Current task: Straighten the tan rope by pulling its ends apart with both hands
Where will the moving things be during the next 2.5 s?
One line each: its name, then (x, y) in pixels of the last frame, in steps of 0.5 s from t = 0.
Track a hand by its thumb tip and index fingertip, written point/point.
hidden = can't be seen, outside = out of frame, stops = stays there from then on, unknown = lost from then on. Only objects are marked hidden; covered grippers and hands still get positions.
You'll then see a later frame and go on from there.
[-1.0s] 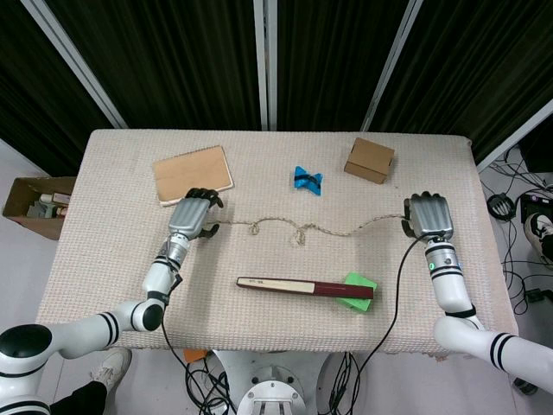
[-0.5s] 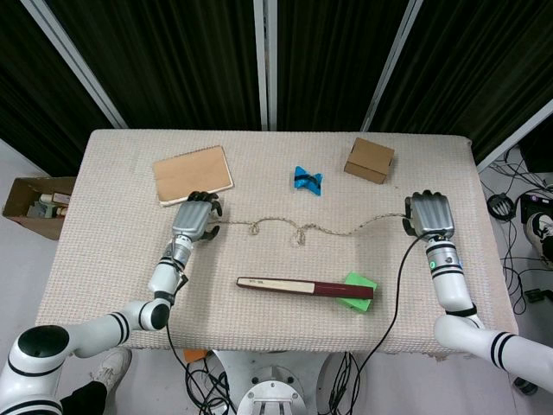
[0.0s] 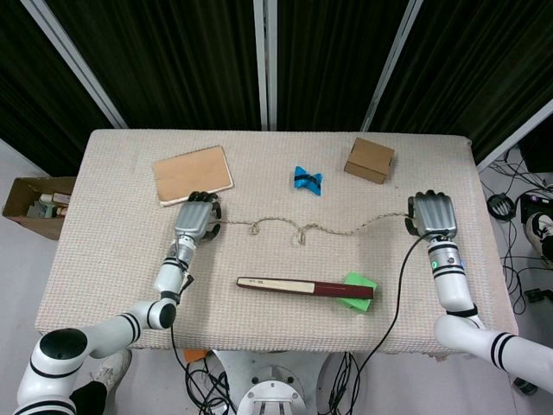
tan rope: (305, 227) (305, 227) (304, 226) (295, 224) (289, 231) (283, 233)
left robot hand: (219, 225)/(219, 218) (217, 224)/(217, 220) (205, 220)/(205, 216) (147, 227)/(145, 221) (141, 230)/(139, 226) (139, 233)/(139, 212)
right robot hand: (408, 218)/(410, 214) (409, 218)/(411, 214) (413, 217)/(416, 213) (440, 222)/(444, 219) (437, 232)/(442, 228) (423, 239)/(425, 214)

